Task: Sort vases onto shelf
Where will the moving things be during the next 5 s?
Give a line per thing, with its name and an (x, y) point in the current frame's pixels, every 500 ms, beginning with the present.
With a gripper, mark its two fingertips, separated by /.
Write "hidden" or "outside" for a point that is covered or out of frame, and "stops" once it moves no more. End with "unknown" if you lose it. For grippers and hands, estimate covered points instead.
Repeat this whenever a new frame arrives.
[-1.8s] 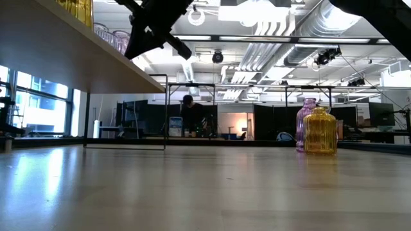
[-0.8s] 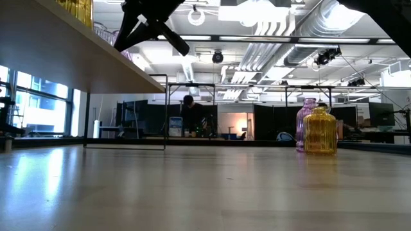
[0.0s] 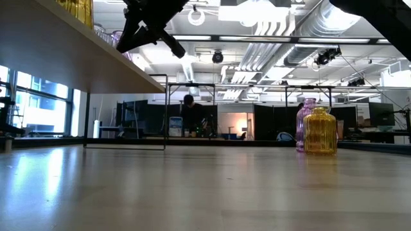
robot's left gripper: outside outside outside outside outside outside outside outside outside (71, 0)/(71, 0) (44, 26)/(44, 26)
robot's right gripper: (118, 53)/(118, 53) (126, 60)/(126, 60) (119, 55)/(119, 55) (116, 51)/(116, 51) (115, 48)/(115, 48) (116, 52)/(116, 52) (114, 50)/(114, 50) (111, 46)/(111, 46) (112, 47)/(112, 47) (116, 45)/(116, 45) (131, 34)/(131, 34)

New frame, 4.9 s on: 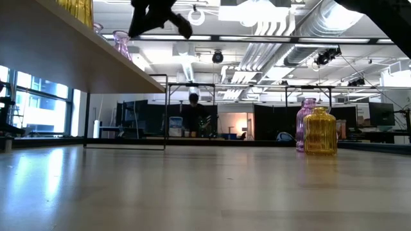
robot's left gripper: (44, 17)/(44, 17) (49, 61)/(49, 60) (55, 42)/(55, 42) (66, 53)/(66, 53) (77, 52)/(78, 52) (86, 52)/(87, 51) (86, 51)/(87, 51) (84, 3)/(84, 3) outside stops
robot's right gripper: (129, 37)/(129, 37) (139, 15)/(139, 15) (138, 13)/(138, 13) (135, 9)/(135, 9) (134, 7)/(134, 7) (134, 8)/(134, 8) (134, 10)/(134, 10) outside outside outside outside

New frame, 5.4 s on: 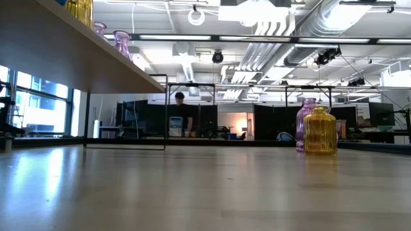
robot's right gripper: outside outside outside (147, 16)/(147, 16) (207, 3)/(207, 3) (228, 43)/(235, 45) (272, 70)/(280, 69) (303, 85)/(313, 87) (299, 92)/(309, 93) (296, 97)/(307, 98) (295, 106)/(306, 106)

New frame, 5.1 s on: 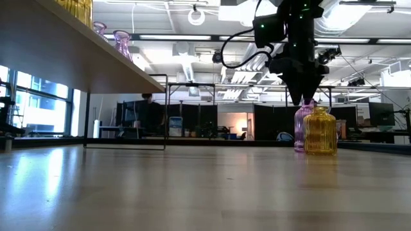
large purple ribbed vase: (308, 126) (308, 126) (305, 126) (275, 110) (221, 64) (177, 45) (166, 44) (158, 45) (154, 47) stops
robot's left gripper: outside outside outside outside outside outside outside outside (141, 7)/(142, 1) (144, 24)/(145, 18) (142, 31)/(143, 27)
robot's right gripper: (295, 108)/(305, 107) (297, 109)/(306, 108) (301, 109)/(302, 108) (279, 93)/(279, 93) (234, 37)/(234, 37) (198, 28)/(198, 28) (186, 21)/(186, 21) (178, 19)/(178, 19) (174, 26)/(174, 26) stops

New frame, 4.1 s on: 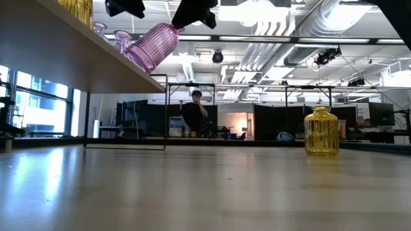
large purple ribbed vase: (153, 47) (153, 48) (153, 48) (153, 48) (150, 49) (147, 50) (150, 51) (151, 52) (144, 51) (144, 52) (151, 53)
small purple flared vase: (121, 54) (121, 54) (121, 54) (121, 54) (121, 54) (121, 54) (123, 54) (130, 56) stops
robot's left gripper: (141, 10)/(142, 4) (144, 27)/(145, 22) (141, 32)/(142, 28) (140, 36)/(142, 31) (131, 42)/(132, 38) (130, 48)/(131, 44) (133, 48)/(134, 44) (129, 59)/(131, 56) (126, 43)/(128, 39) (124, 37)/(126, 33) (132, 26)/(134, 21)
robot's right gripper: (174, 26)/(174, 26) (174, 25)/(174, 25) (172, 24)/(172, 24) (171, 23)/(171, 23) (163, 27)/(163, 27) (161, 27)/(161, 27) (159, 25)/(159, 25) (150, 16)/(150, 16) (142, 18)/(142, 18) (138, 18)/(138, 18) (138, 13)/(138, 13)

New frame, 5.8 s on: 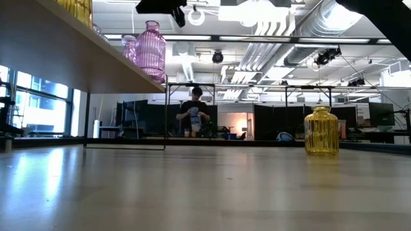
robot's left gripper: outside (96, 7)/(98, 3) (64, 12)/(67, 10) (55, 10)/(56, 7) (57, 33)/(57, 32) (66, 40)/(66, 40) (71, 38)/(71, 38) (77, 39)/(77, 39) (75, 45)/(75, 45) (83, 47)/(83, 47) (89, 46)/(89, 46)
robot's right gripper: (137, 11)/(137, 11) (160, 7)/(160, 7) (165, 10)/(165, 10) (171, 17)/(171, 17) (184, 24)/(184, 24) (185, 25)/(185, 25) (184, 23)/(184, 23) (182, 21)/(182, 21) stops

